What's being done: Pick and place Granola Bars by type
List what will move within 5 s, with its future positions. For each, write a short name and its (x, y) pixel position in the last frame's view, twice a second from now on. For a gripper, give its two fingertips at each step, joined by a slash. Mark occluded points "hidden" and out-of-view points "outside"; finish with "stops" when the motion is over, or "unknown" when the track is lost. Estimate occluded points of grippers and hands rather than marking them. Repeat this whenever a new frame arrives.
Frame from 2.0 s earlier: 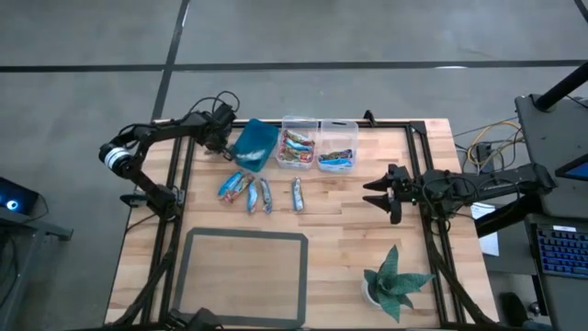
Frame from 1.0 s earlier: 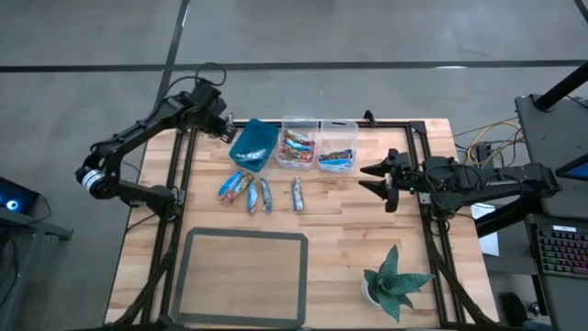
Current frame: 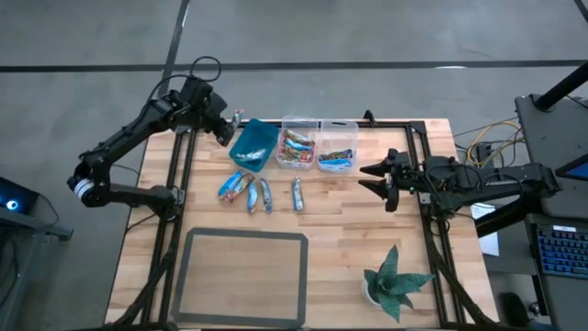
silver wrapped granola bar: (234, 121) (249, 118) (257, 124) (261, 133) (260, 138) (259, 140) (258, 141) (257, 142) (257, 142) hidden hidden
robot's left gripper: (232, 124)/(232, 124) (244, 115)/(244, 115) (254, 125)/(254, 125) (259, 131)/(259, 131) (259, 135)/(259, 135) (259, 132)/(259, 136) (260, 126)/(261, 136) (274, 120)/(276, 131) (286, 142)/(289, 153) (292, 152)/(299, 161) (272, 177)/(282, 182)
robot's right gripper: (359, 181)/(360, 170) (359, 180)/(360, 170) (359, 181)/(359, 171) (358, 182)/(359, 171) (358, 185)/(359, 175) (359, 188)/(359, 178) (358, 188)/(359, 178) (358, 188)/(359, 177) (366, 187)/(366, 175) (375, 188)/(375, 177) (375, 189)/(374, 178)

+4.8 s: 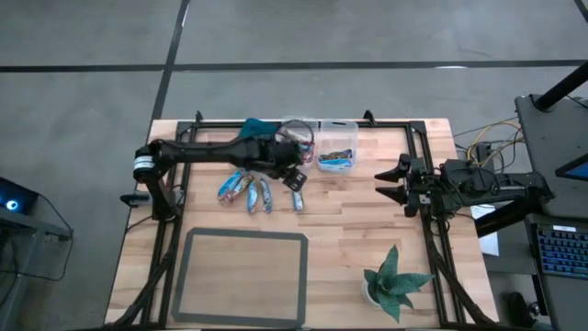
blue wrapped granola bar: (266, 196) (266, 196) (266, 196) (266, 196) (276, 187) (306, 165) (330, 148) stops
robot's left gripper: (285, 167)/(294, 174) (261, 194)/(272, 197) (264, 201)/(274, 204) (266, 206)/(274, 208) (277, 205)/(277, 206) (307, 180)/(308, 180) (319, 154)/(319, 155) (318, 149)/(318, 149) (319, 150)/(319, 151) (317, 153)/(318, 153) (318, 155)/(318, 156)
robot's right gripper: (375, 189)/(374, 178) (375, 190)/(374, 179) (376, 190)/(374, 180) (376, 191)/(374, 181) (376, 188)/(374, 178) (366, 178)/(365, 167) (348, 149)/(355, 131) (342, 146)/(350, 127) (341, 142)/(344, 133) (340, 146)/(341, 143) (338, 149)/(341, 137)

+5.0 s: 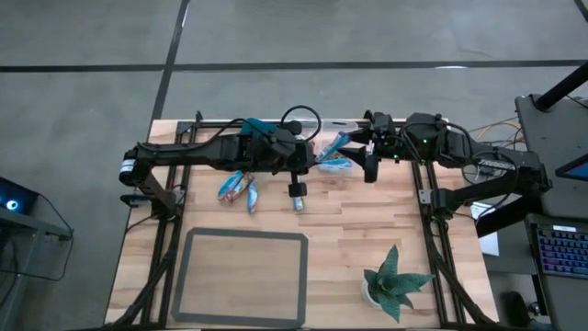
blue wrapped granola bar: (333, 147) (332, 149) (333, 143) (338, 128) (342, 122) (340, 133) (336, 144) stops
robot's left gripper: (318, 155)/(318, 155) (319, 158)/(319, 159) (311, 150)/(313, 158) (282, 136)/(287, 154) (260, 125)/(265, 143) (246, 137)/(251, 154) (244, 139)/(248, 156) (244, 140)/(247, 157) (244, 142)/(247, 159) (247, 141)/(250, 158) (267, 148)/(275, 160)
robot's right gripper: (338, 149)/(341, 138) (339, 145)/(340, 140) (341, 139)/(341, 139) (339, 117)/(339, 117) (333, 111)/(333, 111) (333, 126)/(333, 126) (329, 138)/(329, 137) (330, 153)/(330, 151) (327, 145)/(326, 135) (304, 137)/(306, 125) (335, 187)/(334, 175)

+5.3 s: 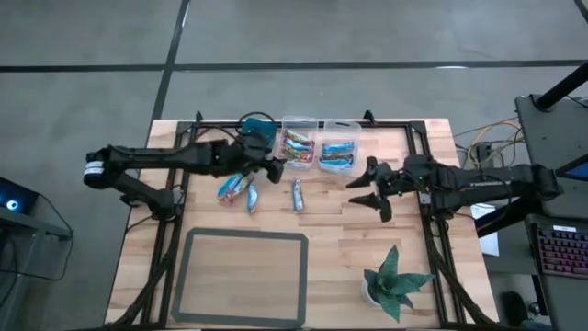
silver and blue granola bar: (298, 194) (298, 194) (298, 194) (298, 194) (298, 194) hidden (309, 180) (284, 175) (270, 166) (256, 158) (246, 156)
robot's left gripper: (272, 147)/(284, 157) (276, 164)/(291, 166) (291, 184)/(305, 185) (295, 191)/(310, 191) (293, 201)/(306, 201) (302, 202)/(302, 202) (303, 190)/(303, 190) (273, 175)/(273, 175) (251, 142)/(251, 142) (249, 150)/(249, 150) (245, 153)/(245, 153)
robot's right gripper: (348, 200)/(345, 188) (360, 206)/(357, 195) (366, 207)/(363, 197) stops

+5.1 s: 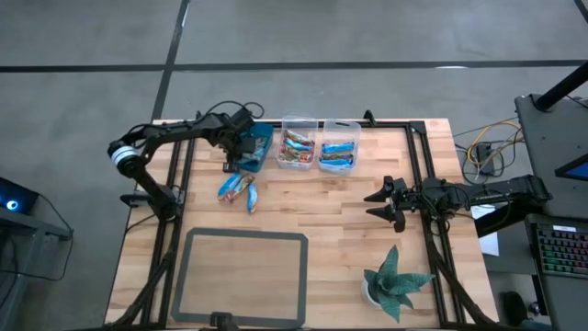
blue wrapped granola bar: (230, 184) (230, 184) (230, 184) (230, 184) (230, 184) (230, 184) (230, 184) (230, 184) (230, 183) (233, 177) (242, 157)
robot's left gripper: (244, 153)/(244, 153) (240, 155)/(240, 157) (245, 141)/(245, 149) (246, 126)/(250, 133) (246, 148)/(252, 155) (234, 168)/(241, 173) (231, 177)/(239, 182) (227, 178)/(238, 186) (226, 176)/(237, 184) (229, 181)/(230, 182) (229, 168)/(229, 168)

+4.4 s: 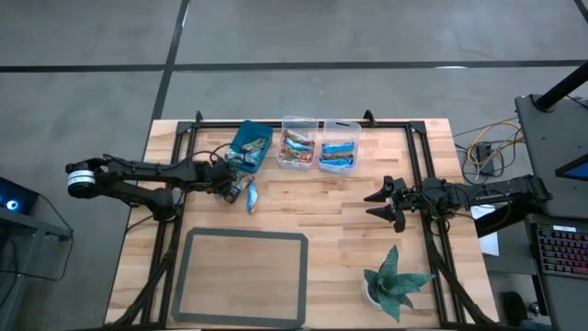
blue wrapped granola bar: (231, 181) (240, 161) (252, 138) (258, 122) (257, 133) (256, 138) stops
robot's left gripper: (228, 181)/(231, 183) (225, 176)/(225, 176) (244, 131)/(244, 131) (251, 118)/(251, 118) (256, 129)/(256, 129) (257, 134)/(257, 135) (252, 123)/(253, 129) (232, 122)/(243, 129) (236, 160)/(250, 162) (248, 191)/(262, 192) (253, 202)/(266, 204)

